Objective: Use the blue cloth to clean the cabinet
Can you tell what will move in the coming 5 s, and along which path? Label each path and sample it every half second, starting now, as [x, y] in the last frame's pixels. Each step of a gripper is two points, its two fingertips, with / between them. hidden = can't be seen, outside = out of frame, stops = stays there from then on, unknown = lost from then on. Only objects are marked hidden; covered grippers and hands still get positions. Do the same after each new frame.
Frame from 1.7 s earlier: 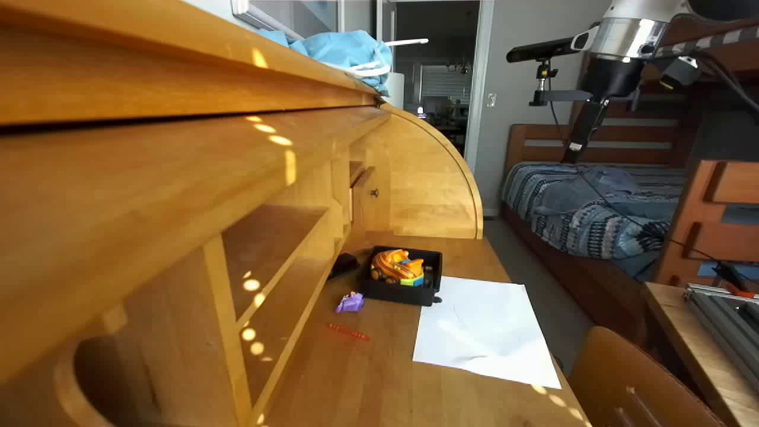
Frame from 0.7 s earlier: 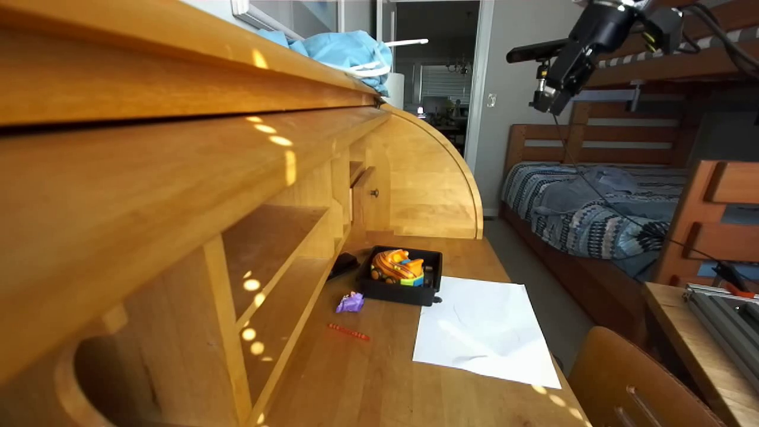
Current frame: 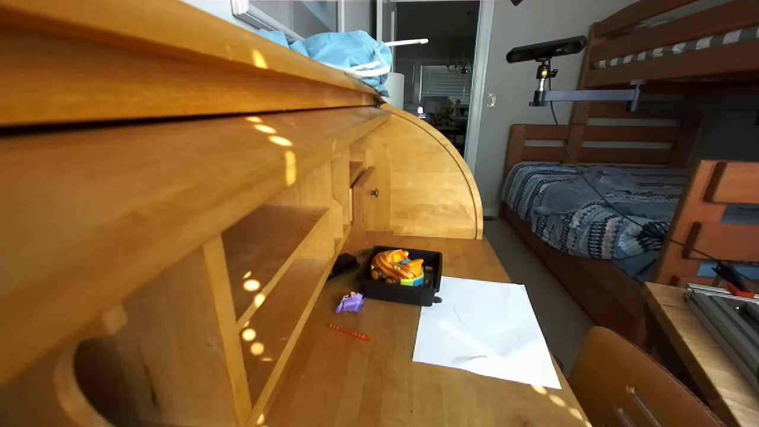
light blue cloth: [342, 56] [342, 56] [342, 56] [342, 56] [342, 56] [342, 56] [342, 57] [339, 56] [332, 50] [325, 46] [326, 46]
white plastic hanger: [368, 57] [368, 57] [368, 57] [368, 57] [368, 57] [368, 57] [367, 57] [356, 50] [340, 36] [327, 27] [328, 30]
gripper: outside outside outside outside [373, 14]/outside [372, 23]/[346, 6] [376, 57]/[352, 49] [361, 61]/[336, 52] [335, 47]/[308, 34] [324, 32]/[295, 11] outside

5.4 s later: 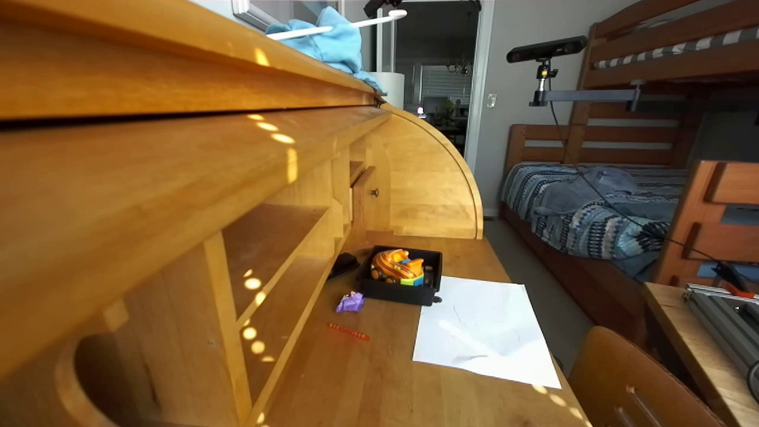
light blue cloth: [326, 46] [326, 48] [321, 51] [308, 46] [284, 33] [275, 23] [299, 30] [317, 40] [312, 40] [288, 24] [286, 21]
white plastic hanger: [328, 30] [330, 32] [327, 33] [313, 25] [285, 11] [273, 2] [310, 16] [341, 34] [330, 30] [292, 2] hidden
gripper: [365, 13]/outside [358, 66]/[329, 47] [341, 76]/[320, 64] [329, 77]/[325, 74] [292, 68]/[290, 67] [265, 55]/[264, 53] [305, 68]/[303, 66] [350, 76]/[348, 75] [329, 74]/[326, 73] [288, 64]/[286, 63] [260, 54]/[259, 52]

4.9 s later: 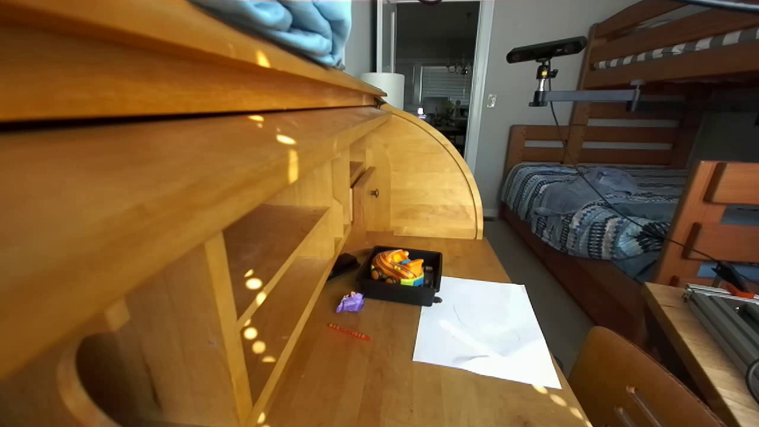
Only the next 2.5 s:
light blue cloth: [286, 21] [302, 31] [333, 49] [351, 59] [334, 53] [334, 51]
gripper: [262, 54]/[261, 52] [286, 64]/[284, 63] [357, 78]/[356, 77] [371, 80]/[369, 79] [348, 76]/[345, 75] [365, 48]/[347, 35]

